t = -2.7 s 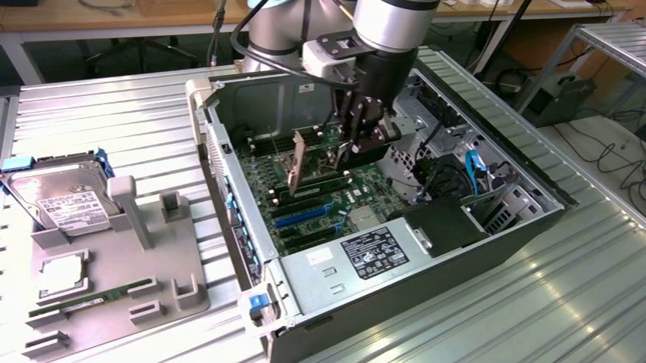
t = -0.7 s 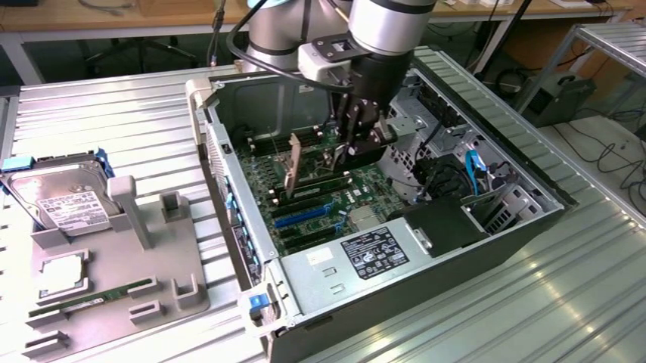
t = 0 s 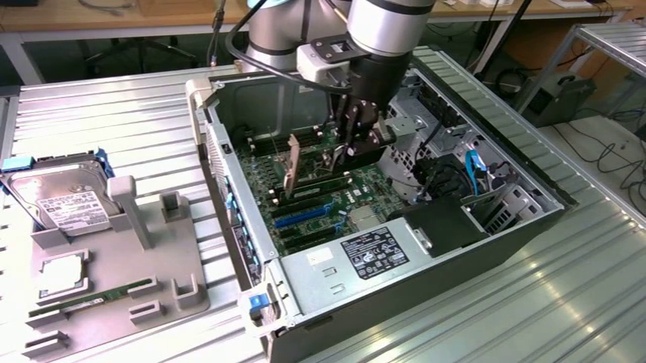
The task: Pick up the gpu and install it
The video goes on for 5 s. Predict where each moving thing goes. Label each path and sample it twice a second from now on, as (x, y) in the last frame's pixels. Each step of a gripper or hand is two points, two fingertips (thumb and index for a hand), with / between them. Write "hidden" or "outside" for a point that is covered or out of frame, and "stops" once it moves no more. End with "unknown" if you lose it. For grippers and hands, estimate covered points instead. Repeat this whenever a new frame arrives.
graphics card with metal bracket: (336, 159) (335, 159) (334, 160) (333, 160) (332, 161) (331, 162) (330, 162) (329, 163) (328, 163) (327, 167) (325, 172)
gripper: (341, 151)/(346, 160) (340, 152)/(346, 160) (339, 153)/(345, 161) (338, 153)/(344, 161) (337, 154)/(343, 162) (336, 154)/(342, 162) (335, 155)/(341, 163) (334, 156)/(339, 164) (333, 156)/(339, 164) (333, 158)/(338, 166) (331, 164)/(337, 172)

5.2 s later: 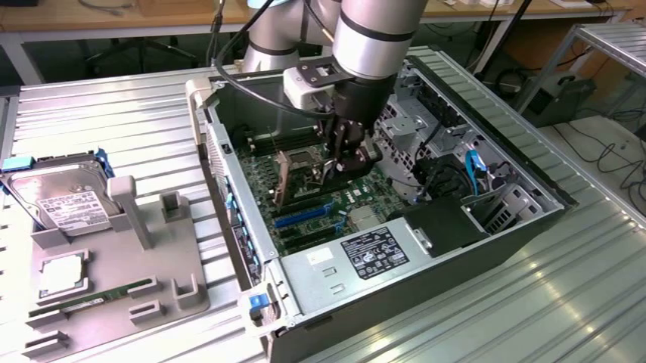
graphics card with metal bracket: (324, 174) (323, 176) (322, 177) (320, 178) (318, 180) (316, 182) (314, 184) (311, 187) (309, 189) stops
gripper: (331, 166)/(336, 174) (330, 166)/(335, 174) (328, 167)/(333, 176) (327, 169)/(332, 177) (326, 172)/(331, 180) (323, 175)/(328, 183) (320, 178)/(324, 186) (318, 181)/(322, 189) (316, 183)/(321, 191) (314, 185)/(319, 193) (312, 187)/(317, 195)

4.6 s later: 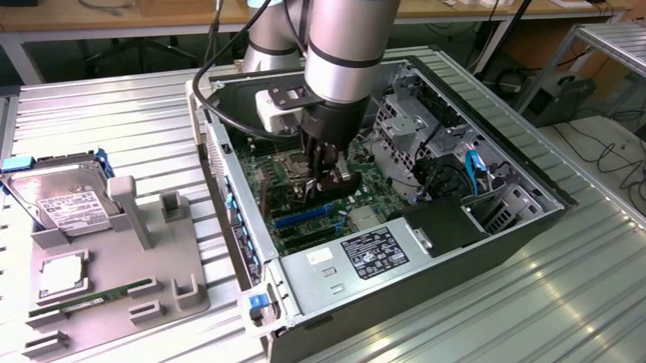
graphics card with metal bracket: (308, 191) (306, 193) (304, 195) (302, 197) (301, 199) (301, 200) stops
human hand: outside outside outside outside outside (634, 297)/(644, 287) (630, 293)/(641, 280) (625, 288)/(639, 272) (621, 284)/(636, 265) (621, 283)/(638, 263) (628, 284)/(642, 271)
gripper: (314, 185)/(319, 193) (312, 187)/(316, 196) (309, 190)/(313, 198) (307, 192)/(311, 200) (306, 194)/(310, 203) (305, 196)/(309, 204) stops

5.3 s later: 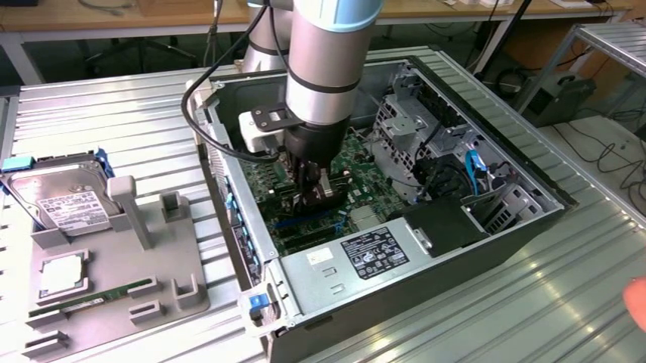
human hand: (633, 285)/(644, 277) (634, 285)/(644, 278) (633, 282)/(644, 274) (628, 271)/(643, 258) (627, 268)/(643, 254) (630, 272)/(644, 259) (633, 276)/(644, 264) (635, 279)/(644, 269) (637, 281)/(644, 272) outside outside

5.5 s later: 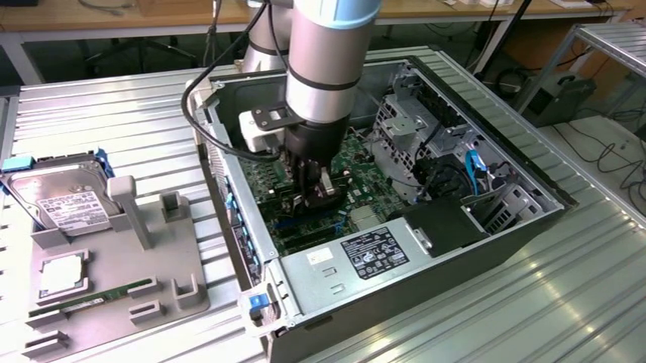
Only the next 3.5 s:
gripper: (300, 194)/(308, 209) (300, 184)/(308, 199) (301, 182)/(309, 196) (313, 185)/(314, 187) (320, 184)/(320, 184) (321, 184)/(321, 184) (321, 184)/(321, 184) (316, 186)/(316, 186)

